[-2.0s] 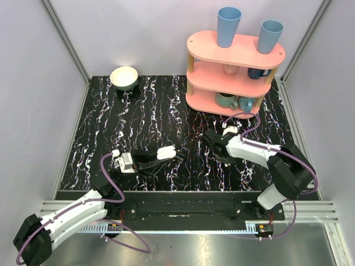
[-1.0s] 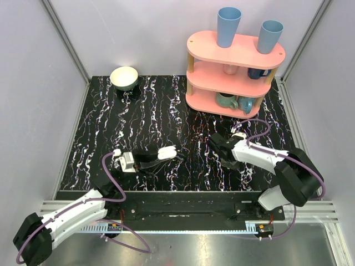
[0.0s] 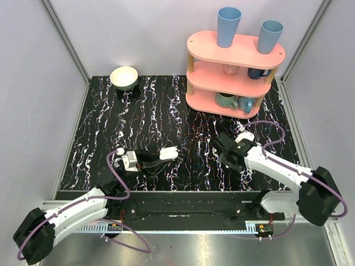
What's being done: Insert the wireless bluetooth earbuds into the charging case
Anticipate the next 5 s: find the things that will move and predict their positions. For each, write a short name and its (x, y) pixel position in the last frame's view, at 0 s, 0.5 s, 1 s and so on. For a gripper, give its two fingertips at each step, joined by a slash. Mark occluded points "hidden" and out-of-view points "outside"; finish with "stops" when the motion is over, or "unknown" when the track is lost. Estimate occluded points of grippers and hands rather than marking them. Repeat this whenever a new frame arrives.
right gripper: (220, 160)/(237, 171) (215, 159)/(232, 167) (213, 160)/(229, 166) (215, 161)/(229, 167) (216, 162)/(229, 167) (217, 163)/(229, 168) (218, 165)/(230, 169) (215, 163)/(228, 167) (211, 161)/(227, 165) (218, 168)/(234, 173) (224, 172)/(239, 178)

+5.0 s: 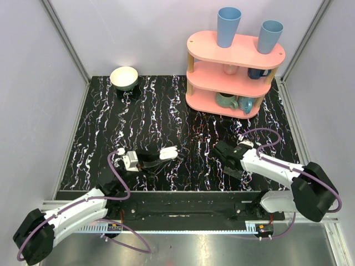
white earbud: hidden hidden hidden hidden hidden hidden hidden hidden (219, 162) (219, 162) (214, 154)
right gripper: (225, 172)/(239, 178) (225, 171)/(240, 179) (226, 171)/(239, 178) (225, 169)/(236, 175) (224, 169)/(236, 175) (224, 168)/(236, 174) (224, 168)/(236, 174) (223, 165)/(232, 170) (218, 161)/(223, 164) (216, 160)/(221, 162) (212, 152)/(215, 155)

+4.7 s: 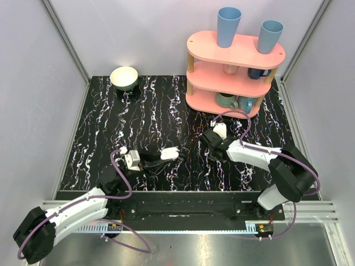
white charging case: (170, 154) (170, 154) (172, 155) (175, 157) (178, 159) stops
white earbud: (219, 162) (211, 150) (202, 145) (193, 153) (190, 161) (189, 162) (187, 162) (186, 161) (184, 161) stops
left gripper: (173, 160)/(171, 154) (173, 160)/(171, 154) (175, 161)/(173, 155) (177, 164)/(176, 158) (180, 166)/(179, 159) stops
right gripper: (216, 160)/(221, 162) (210, 148)/(213, 151) (202, 144)/(203, 147) (194, 152)/(195, 154) (191, 160)/(192, 163) (189, 160)/(190, 163) (188, 160)/(188, 163) (186, 160)/(187, 162) (184, 160)/(184, 162) stops

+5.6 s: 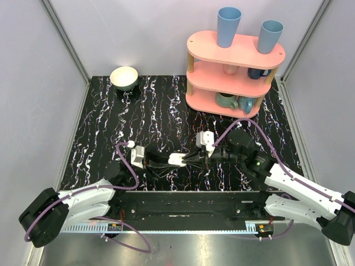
right gripper: (182, 159)/(183, 162) (186, 154)/(186, 160) (185, 146)/(186, 154) (180, 138)/(183, 145) (178, 141)/(182, 146) (176, 145)/(181, 150) (177, 147)/(181, 151) (176, 149)/(181, 153) (174, 152)/(180, 155) (175, 157)/(179, 159) (176, 158)/(181, 160)

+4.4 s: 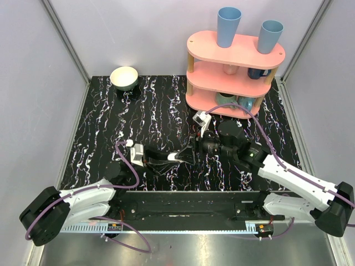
white charging case: (176, 157) (176, 156) (176, 156) (176, 157) (176, 158) (173, 148) (167, 139) (164, 141) (170, 143) (172, 143) (169, 141)
left gripper: (179, 162)/(177, 156) (179, 161)/(177, 155) (179, 161)/(177, 155) (179, 163)/(177, 156) (179, 163)/(177, 157) (177, 153)/(174, 147) (171, 142)/(168, 138) (167, 143)/(166, 139) (172, 145)/(171, 142) (173, 145)/(173, 142) (172, 142)/(171, 139)
right gripper: (175, 156)/(179, 159) (176, 158)/(181, 161) (175, 153)/(180, 157) (176, 154)/(180, 157) (177, 152)/(182, 155) (187, 145)/(191, 149) (194, 144)/(198, 148) stops

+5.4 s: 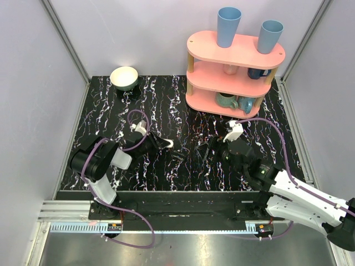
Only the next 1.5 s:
left gripper: (169, 145)/(169, 142) (164, 147)/(163, 142) (146, 147)/(149, 135) (141, 143)/(143, 132)
right gripper: (195, 147)/(199, 151) (195, 148)/(198, 152) (195, 148)/(199, 152) (218, 137)/(218, 144)

